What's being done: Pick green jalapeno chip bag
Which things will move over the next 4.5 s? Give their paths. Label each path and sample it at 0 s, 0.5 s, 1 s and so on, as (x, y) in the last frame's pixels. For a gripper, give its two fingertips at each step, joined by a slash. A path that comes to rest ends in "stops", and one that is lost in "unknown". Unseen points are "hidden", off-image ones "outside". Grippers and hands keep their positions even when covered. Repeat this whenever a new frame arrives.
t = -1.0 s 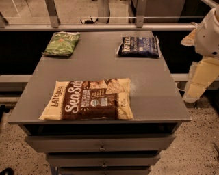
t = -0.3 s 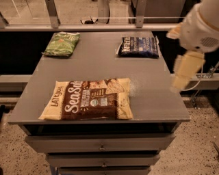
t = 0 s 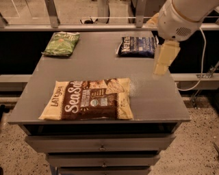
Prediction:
green jalapeno chip bag: (62, 44) (62, 44) (62, 44) (62, 44) (62, 44) (62, 44) (61, 44) (61, 43) (60, 42) (62, 36)
robot gripper: (157, 77)/(146, 25) (138, 64)/(126, 10) (136, 63)/(125, 9) (107, 60)/(107, 13) (86, 58)/(92, 19) (70, 56)/(81, 24) (61, 57)/(74, 29) (57, 56)/(68, 35) (58, 51)/(66, 40) (60, 41)/(64, 36)

